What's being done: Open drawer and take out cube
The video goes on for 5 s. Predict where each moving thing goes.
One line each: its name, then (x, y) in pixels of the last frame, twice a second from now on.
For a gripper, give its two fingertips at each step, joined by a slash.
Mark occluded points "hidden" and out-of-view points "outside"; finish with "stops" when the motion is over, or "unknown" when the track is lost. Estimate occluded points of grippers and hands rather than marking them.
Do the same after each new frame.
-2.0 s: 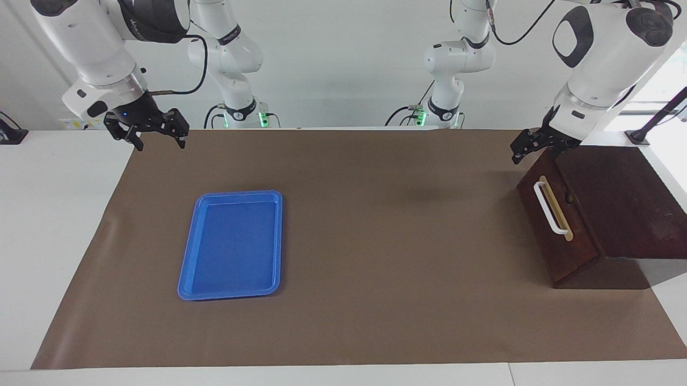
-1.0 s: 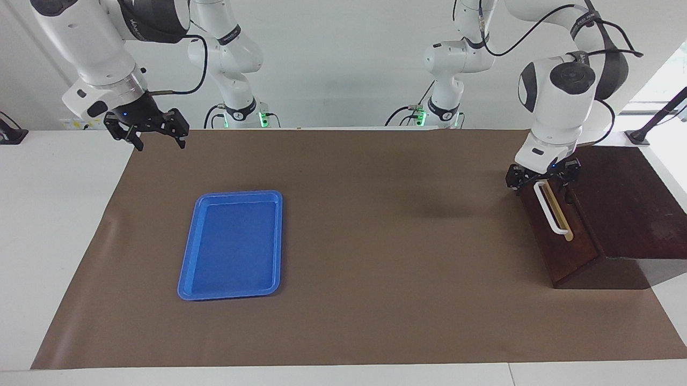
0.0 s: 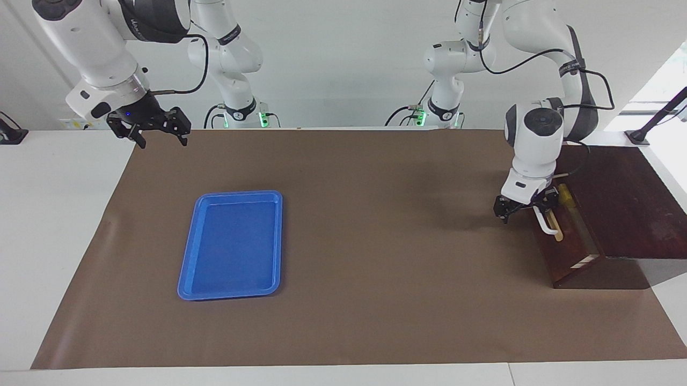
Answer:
yellow cube: hidden hidden (523, 196) (523, 196) (523, 196) (523, 196) (526, 189) (508, 176) (434, 178) (401, 178) (396, 178)
wooden drawer with white handle: (586, 211) (560, 212) (541, 213) stops
robot's left gripper: (507, 222)/(540, 216) (462, 224)/(494, 218) (465, 217)/(497, 209) (536, 195)/(558, 176) (549, 205)/(541, 179) (538, 209)/(523, 184) (539, 204)/(530, 189) (530, 186)/(519, 170) (431, 184)/(423, 169) (410, 186)/(401, 172) (410, 186)/(401, 172)
robot's right gripper: (145, 145)/(183, 143) (145, 145)/(183, 143) (145, 145)/(183, 143) (145, 145)/(183, 143) (145, 145)/(183, 143) (145, 144)/(183, 144) (147, 145)/(185, 144) (151, 142)/(187, 147) (201, 136)/(227, 151) (260, 140)/(273, 164) (317, 159)/(323, 187)

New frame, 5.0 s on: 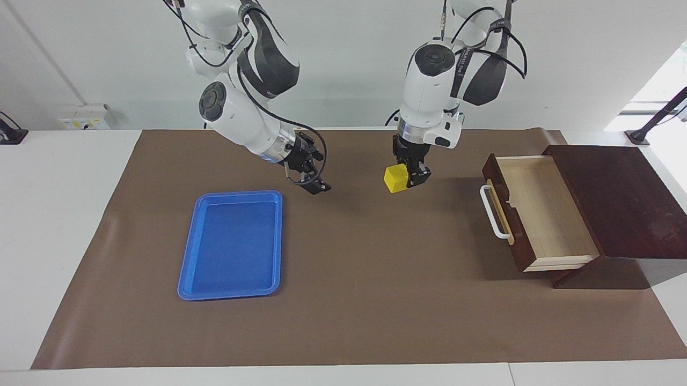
yellow cube: (396, 178) (391, 177) (385, 175) (383, 174) (383, 174) (383, 173) (383, 173) (385, 175) (331, 205) (278, 228) (247, 237)
wooden drawer with white handle: (540, 213) (540, 213) (540, 213) (540, 213) (540, 213) (540, 213) (540, 213) (540, 213) (543, 213) (583, 211) (594, 210)
robot's left gripper: (410, 186)/(401, 172) (405, 185)/(396, 171) (399, 184)/(391, 170) (397, 184)/(389, 170) (398, 184)/(389, 170) (397, 184)/(388, 170) (397, 184)/(388, 170) (444, 203)/(432, 177) (505, 223)/(498, 197) (555, 219)/(549, 194) (557, 212)/(552, 187)
robot's right gripper: (320, 160)/(326, 188) (348, 161)/(358, 187) (361, 170)/(375, 196) (371, 169)/(386, 194) (373, 167)/(388, 192) (377, 174)/(386, 189) (377, 174)/(386, 189) (376, 175)/(385, 190) (328, 203)/(332, 221) (276, 227)/(277, 245) (243, 233)/(243, 251)

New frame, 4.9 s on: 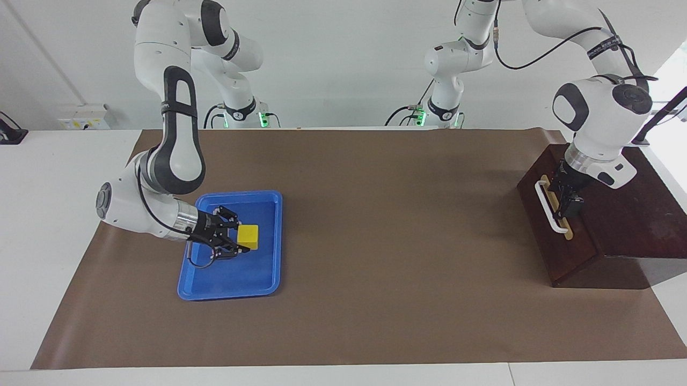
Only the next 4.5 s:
robot's left gripper: (559, 217)/(553, 192) (530, 168)/(540, 144) (517, 158)/(544, 145) (520, 150)/(552, 143) (523, 146)/(556, 141) (510, 145)/(545, 142) stops
robot's right gripper: (248, 232)/(248, 250) (241, 233)/(241, 250) (240, 228)/(241, 244) (236, 222)/(239, 247) (234, 218)/(235, 246) (228, 179)/(228, 207) (202, 154)/(223, 172) (159, 154)/(198, 153) (149, 151)/(189, 147) (150, 151)/(190, 148)

